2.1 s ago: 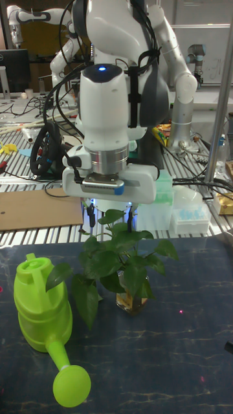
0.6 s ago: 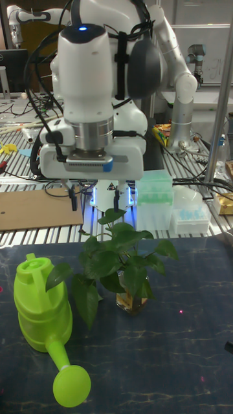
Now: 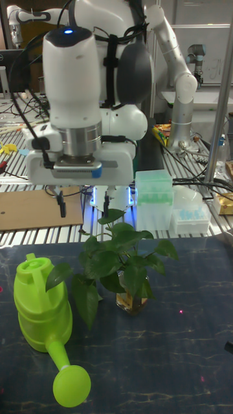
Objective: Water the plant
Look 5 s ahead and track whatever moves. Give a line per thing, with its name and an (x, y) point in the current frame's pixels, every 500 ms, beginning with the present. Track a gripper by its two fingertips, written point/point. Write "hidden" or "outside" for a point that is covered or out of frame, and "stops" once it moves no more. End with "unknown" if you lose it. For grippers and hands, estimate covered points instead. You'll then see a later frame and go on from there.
robot gripper: (63, 217)/(106, 218) (51, 226)/(94, 226) (48, 230)/(92, 230) (48, 233)/(92, 233) (48, 236)/(92, 236) (48, 235)/(91, 237) (48, 234)/(91, 239) (34, 243)/(79, 243) (25, 251)/(70, 249) (14, 261)/(59, 257) (14, 268)/(59, 263)

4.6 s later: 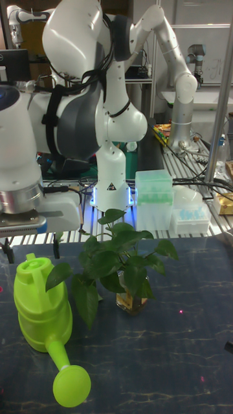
robot gripper: (12, 263)/(57, 259) (14, 270)/(59, 264) (17, 276)/(61, 270) (20, 283)/(63, 276) (19, 286)/(61, 278) (17, 290)/(60, 281) (17, 288)/(59, 279) (17, 286)/(59, 278) (19, 289)/(61, 280) (20, 291)/(62, 282) (20, 292)/(62, 284)

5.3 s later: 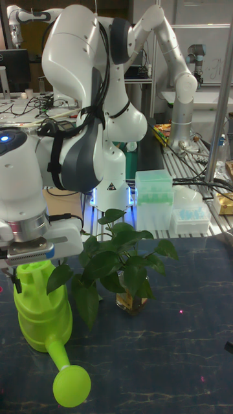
green watering can: (47, 320) (47, 321) (47, 322) (44, 315) (41, 309) (39, 302) (39, 285) (40, 269) (44, 252) (51, 236) (52, 232)
robot gripper: (20, 293)/(62, 284) (26, 291)/(55, 285) (34, 290)/(47, 287) (32, 283)/(45, 281) (29, 277)/(43, 275) (28, 270)/(43, 268) (30, 254)/(45, 253) (32, 237)/(47, 238) (38, 222)/(52, 223) (46, 207)/(60, 208) (47, 202)/(61, 204)

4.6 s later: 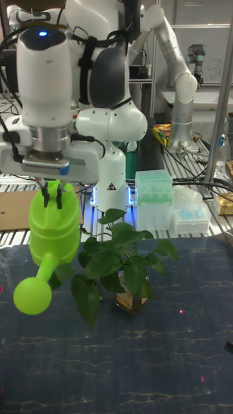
green watering can: (51, 236) (52, 231) (54, 227) (54, 226) (54, 227) (54, 228) (56, 220) (61, 206) (65, 193) (71, 189) (78, 184)
robot gripper: (46, 207)/(60, 208) (48, 201)/(62, 204) (50, 195)/(64, 199) (50, 194)/(64, 198) (50, 194)/(64, 198) (51, 195)/(64, 199) (54, 187)/(67, 191) (59, 174)/(72, 178) (64, 160)/(76, 165) (70, 156)/(82, 161) (78, 151)/(89, 156)

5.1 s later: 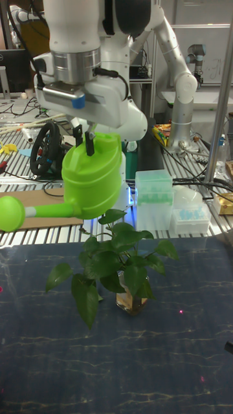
green watering can: (79, 183) (79, 182) (80, 182) (84, 180) (96, 175) (108, 170) (130, 171) (146, 172) (158, 172) (159, 172) (160, 172)
robot gripper: (79, 150)/(91, 155) (79, 150)/(91, 155) (79, 149)/(91, 154) (84, 147)/(96, 152) (96, 142)/(108, 147) (108, 137)/(119, 142) (129, 139)/(140, 144) (145, 141)/(155, 146) (156, 142)/(167, 147) (157, 142)/(168, 147) (158, 142)/(169, 147)

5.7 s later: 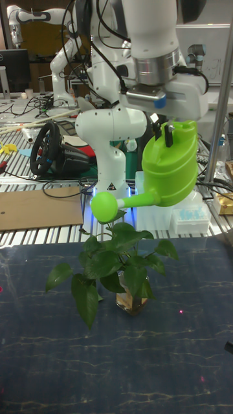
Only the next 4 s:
green watering can: (160, 172) (170, 170) (180, 168) (189, 167) (194, 168) (200, 170) (201, 169) (198, 166) (195, 163)
robot gripper: (158, 142)/(169, 147) (167, 141)/(178, 145) (176, 140)/(187, 144) (184, 140)/(194, 144) (188, 142)/(199, 147) (193, 144)/(204, 149) (193, 144)/(204, 148) (190, 142)/(201, 146) (186, 140)/(197, 144)

